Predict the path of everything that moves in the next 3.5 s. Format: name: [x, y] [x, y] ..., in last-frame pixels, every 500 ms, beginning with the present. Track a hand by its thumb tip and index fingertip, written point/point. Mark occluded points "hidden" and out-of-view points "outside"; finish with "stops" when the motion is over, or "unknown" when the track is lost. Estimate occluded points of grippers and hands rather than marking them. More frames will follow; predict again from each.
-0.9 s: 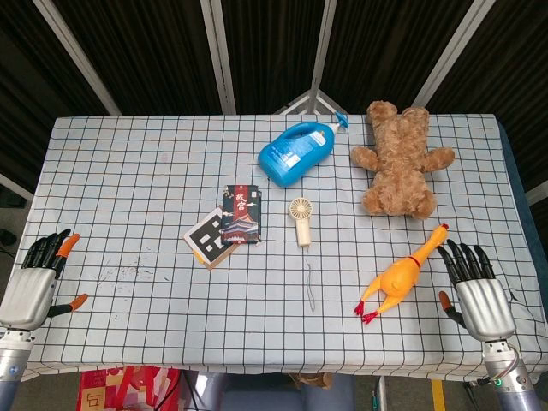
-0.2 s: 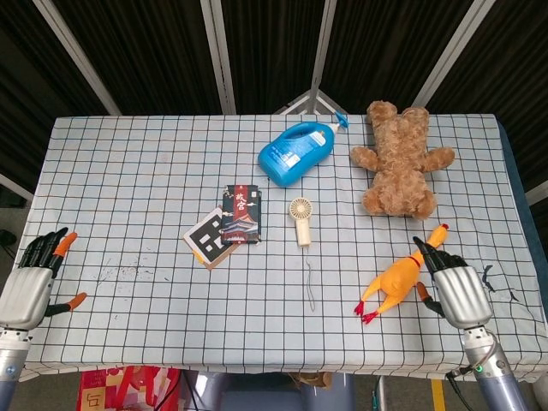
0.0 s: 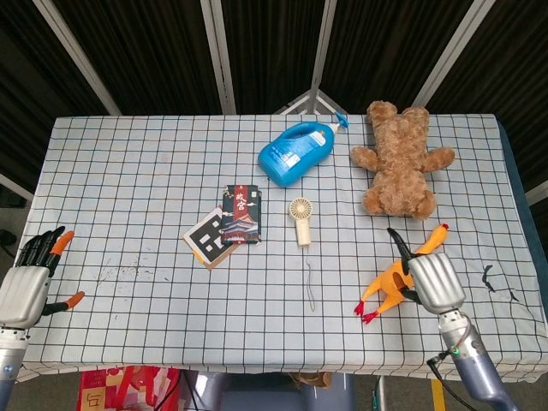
right robot hand: [395, 274]/[389, 229] [323, 254]/[307, 224] [313, 251]/[301, 222] [314, 251]/[303, 222] [314, 250]/[303, 222] [316, 253]/[304, 223] [315, 255]/[304, 224] [332, 237]/[319, 202]

